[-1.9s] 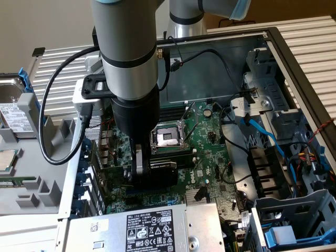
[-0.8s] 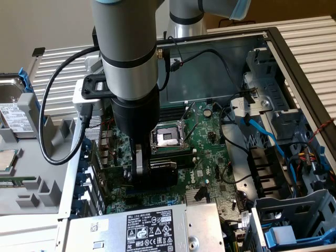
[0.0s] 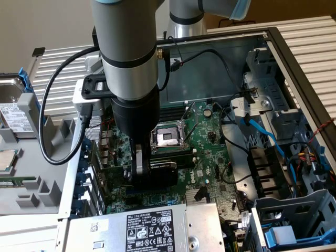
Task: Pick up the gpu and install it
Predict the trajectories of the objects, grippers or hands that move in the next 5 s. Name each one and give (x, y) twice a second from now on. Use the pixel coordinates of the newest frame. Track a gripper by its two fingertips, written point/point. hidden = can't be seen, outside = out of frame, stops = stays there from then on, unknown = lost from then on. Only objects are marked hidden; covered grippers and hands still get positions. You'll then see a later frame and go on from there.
black two-finger gripper: (142, 182)/(143, 174) (142, 182)/(143, 174) (142, 182)/(143, 174) (142, 182)/(143, 174) (142, 185)/(143, 172) (142, 188)/(143, 170) (142, 188)/(143, 170) (142, 186)/(143, 168) (142, 184)/(143, 165) (141, 177)/(142, 159) (140, 171)/(141, 153)

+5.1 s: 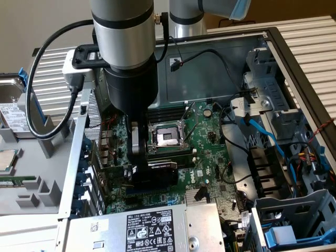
black two-finger gripper: (140, 171)/(141, 152) (140, 171)/(141, 152) (140, 171)/(141, 152) (140, 166)/(141, 156) (140, 162)/(141, 160) (140, 162)/(141, 160) (139, 162)/(140, 159) (137, 162)/(138, 159) (134, 162)/(135, 159) (133, 162)/(133, 159) (131, 162)/(131, 159)

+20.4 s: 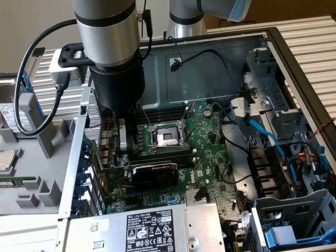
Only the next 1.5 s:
black two-finger gripper: (129, 159)/(130, 156) (134, 155)/(135, 153) (138, 153)/(139, 150) (141, 151)/(142, 149)

